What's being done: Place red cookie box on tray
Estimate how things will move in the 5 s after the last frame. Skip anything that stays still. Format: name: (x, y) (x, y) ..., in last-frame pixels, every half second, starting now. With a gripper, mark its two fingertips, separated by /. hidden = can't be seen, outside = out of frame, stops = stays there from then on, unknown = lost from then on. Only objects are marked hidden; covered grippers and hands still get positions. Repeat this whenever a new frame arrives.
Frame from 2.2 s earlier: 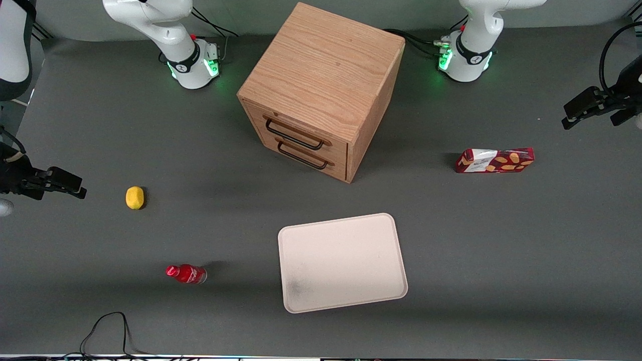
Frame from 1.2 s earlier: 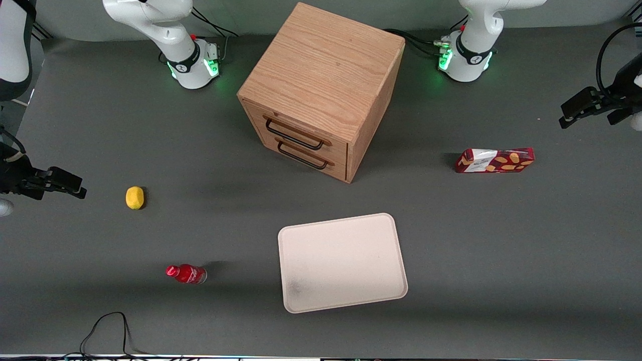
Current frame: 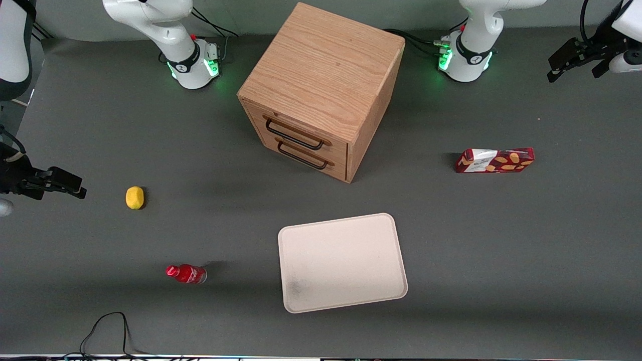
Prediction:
gripper: (550, 79)/(592, 75) (552, 88)/(585, 71) (566, 103)/(571, 70) (564, 119)/(557, 86) (536, 147)/(530, 117) (525, 160)/(518, 133) (515, 164)/(508, 139) (509, 169)/(502, 145) (503, 174)/(497, 150) (500, 174)/(494, 152) (495, 166)/(494, 162)

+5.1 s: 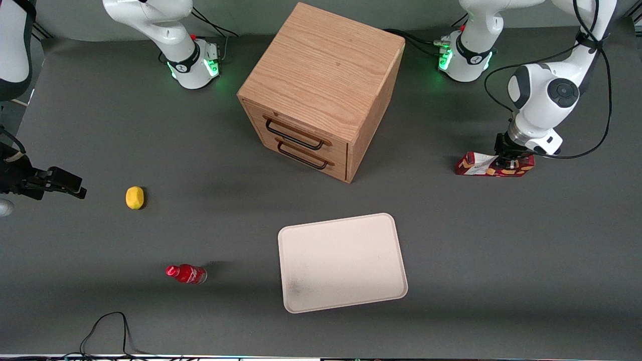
red cookie box: (495, 164) (509, 160) (530, 152) (564, 136) (581, 128) (579, 141) (524, 180) (474, 205) (437, 219) (415, 221) (410, 223)
gripper: (495, 165)/(494, 163) (499, 164)/(499, 163) (527, 152)/(527, 151) (569, 131)/(568, 129) (576, 128)/(576, 127) (571, 143)/(572, 141) (518, 181)/(519, 180) (466, 210)/(468, 209) (433, 221)/(435, 221) (410, 220)/(411, 219) (406, 222)/(408, 222)

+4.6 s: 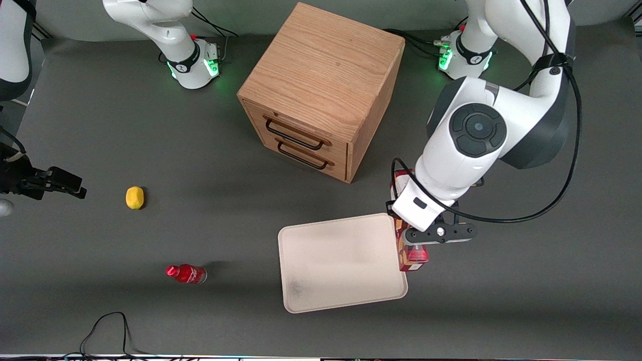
red cookie box: (411, 221) (409, 224) (398, 239) (393, 243) (388, 248) stops
gripper: (407, 220)/(408, 219) (405, 225)/(406, 225) (395, 238)/(396, 238) (387, 245)/(388, 245) (385, 249)/(386, 248) (383, 251)/(389, 250) (374, 253)/(401, 248) (388, 242)/(419, 234) (423, 207)/(463, 201) (490, 169)/(538, 169) (549, 132)/(602, 136)

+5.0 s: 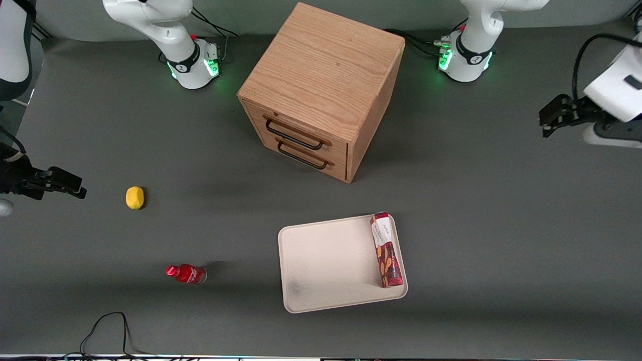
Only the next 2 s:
gripper: (545, 135)/(597, 139) (567, 117)/(620, 120) (576, 110)/(627, 113) (568, 130)/(617, 131) (558, 134)/(605, 135)

